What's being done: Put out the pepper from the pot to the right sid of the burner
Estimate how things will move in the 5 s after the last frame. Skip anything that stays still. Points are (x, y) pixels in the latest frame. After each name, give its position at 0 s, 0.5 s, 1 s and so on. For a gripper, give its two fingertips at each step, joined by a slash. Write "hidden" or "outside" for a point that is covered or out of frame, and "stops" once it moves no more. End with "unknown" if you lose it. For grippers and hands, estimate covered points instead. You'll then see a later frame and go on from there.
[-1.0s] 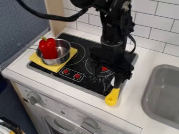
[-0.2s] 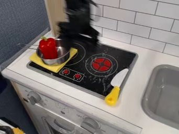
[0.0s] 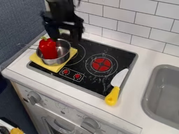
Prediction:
red bell pepper: (48, 49) (48, 48) (46, 50) (47, 49) (47, 49) (50, 48) (62, 41) (87, 47) (99, 64) (102, 74) (102, 77)
black robot gripper: (54, 41)/(76, 45) (42, 42)/(62, 46) (34, 43)/(54, 44) (36, 40)/(54, 41) (36, 44)/(51, 44) (43, 43)/(49, 44) (56, 34)/(60, 35) (82, 41)/(87, 42) (93, 57)/(99, 59) (96, 68)/(102, 69) (94, 70)/(109, 74)

